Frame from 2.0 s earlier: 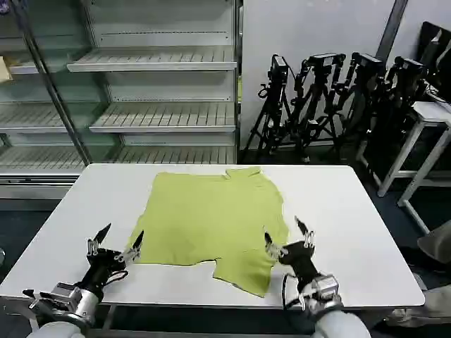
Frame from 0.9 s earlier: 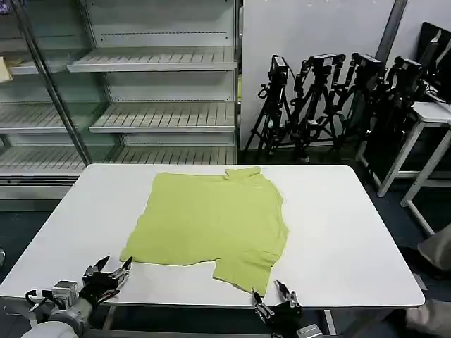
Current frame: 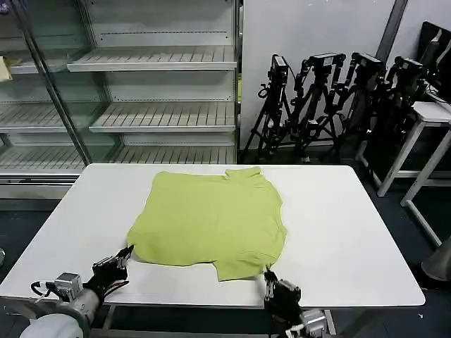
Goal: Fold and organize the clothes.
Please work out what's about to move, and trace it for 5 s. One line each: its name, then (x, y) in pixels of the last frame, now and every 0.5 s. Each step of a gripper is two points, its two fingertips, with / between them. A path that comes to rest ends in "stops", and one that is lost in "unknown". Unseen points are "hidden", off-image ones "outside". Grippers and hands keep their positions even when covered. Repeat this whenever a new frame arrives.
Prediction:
lime green T-shirt: (213, 220) (213, 213) (213, 208) (213, 206) (214, 204) (214, 204) (214, 204) (214, 205) (215, 212) (217, 231) (215, 244)
robot's left gripper: (134, 242)/(135, 242) (142, 221)/(143, 221) (144, 211)/(144, 211) (143, 207)/(144, 207) (135, 205)/(156, 205) (131, 205)/(152, 205) (139, 218)/(139, 219) (141, 224)/(141, 224) (141, 233)/(142, 233) (134, 260)/(135, 260) (112, 268)/(139, 270)
robot's right gripper: (262, 250)/(262, 250) (260, 220)/(260, 220) (261, 206)/(261, 206) (261, 201)/(261, 201) (251, 205)/(272, 197) (256, 207)/(278, 200) (272, 224)/(272, 224) (274, 235)/(274, 235) (280, 248)/(280, 248) (288, 267)/(288, 267) (276, 272)/(303, 261)

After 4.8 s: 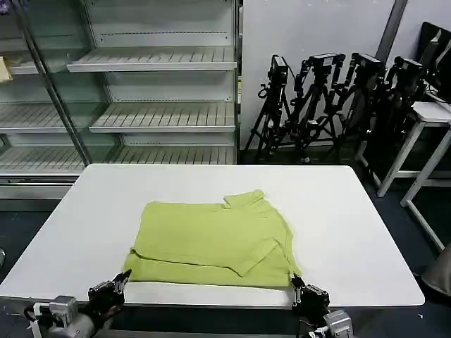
lime green T-shirt: (216, 243) (214, 244) (214, 245) (214, 245) (214, 245) (214, 245) (214, 245) (213, 246) (212, 250) (210, 253) (209, 257)
robot's left gripper: (117, 272)/(143, 274) (110, 248)/(137, 250) (114, 217)/(139, 220) (128, 206)/(150, 209) (134, 204)/(154, 207) (148, 203)/(148, 203) (151, 204)/(152, 204) (148, 200)/(149, 200) (150, 207)/(150, 207) (142, 214)/(142, 214) (142, 225)/(143, 225)
robot's right gripper: (275, 277)/(301, 267) (272, 249)/(299, 240) (259, 210)/(283, 204) (256, 193)/(278, 189) (248, 190)/(268, 188) (255, 190)/(255, 190) (254, 191)/(254, 191) (255, 190)/(255, 190) (261, 190)/(261, 190) (260, 207)/(260, 207) (263, 218)/(263, 218)

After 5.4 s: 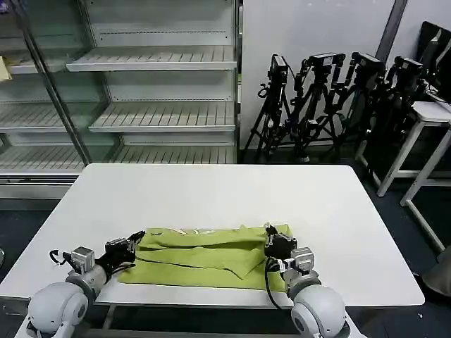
lime green T-shirt: (210, 258) (210, 258) (210, 258) (210, 258) (189, 256) (149, 250) (143, 247) (157, 250) (171, 252) stops
robot's left gripper: (133, 230)/(155, 236) (129, 229)/(153, 232) (144, 245)/(144, 245) (147, 251)/(147, 251) (133, 245)/(134, 245) (62, 222)/(62, 222) (116, 216)/(117, 216) (174, 232)/(174, 232) (181, 233)/(204, 243) (174, 221)/(199, 230) (134, 229)/(159, 231)
robot's right gripper: (252, 227)/(276, 221) (259, 227)/(284, 221) (263, 231)/(289, 225) (263, 234)/(288, 228) (259, 236)/(285, 229) (257, 233)/(283, 226) (260, 235)/(286, 228) stops

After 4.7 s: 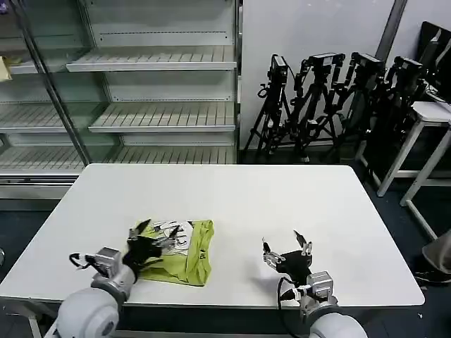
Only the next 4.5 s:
lime green T-shirt: (171, 253) (171, 253) (172, 252) (163, 251) (109, 240) (75, 233) (136, 241) (178, 242) (194, 243) (210, 243)
robot's left gripper: (153, 221)/(178, 226) (128, 233)/(152, 233) (141, 242)/(141, 242) (145, 245)/(145, 245) (87, 229)/(87, 229) (49, 203)/(50, 203) (174, 237)/(174, 237) (211, 223)/(212, 223) (221, 212)/(246, 213) (195, 194)/(220, 194)
robot's right gripper: (262, 235)/(289, 228) (264, 235)/(290, 228) (265, 235)/(291, 228) (264, 235)/(290, 228) (260, 234)/(286, 227) (261, 234)/(287, 227) (268, 232)/(294, 226) (282, 214)/(309, 208) (292, 195)/(320, 189) (287, 188)/(314, 183)

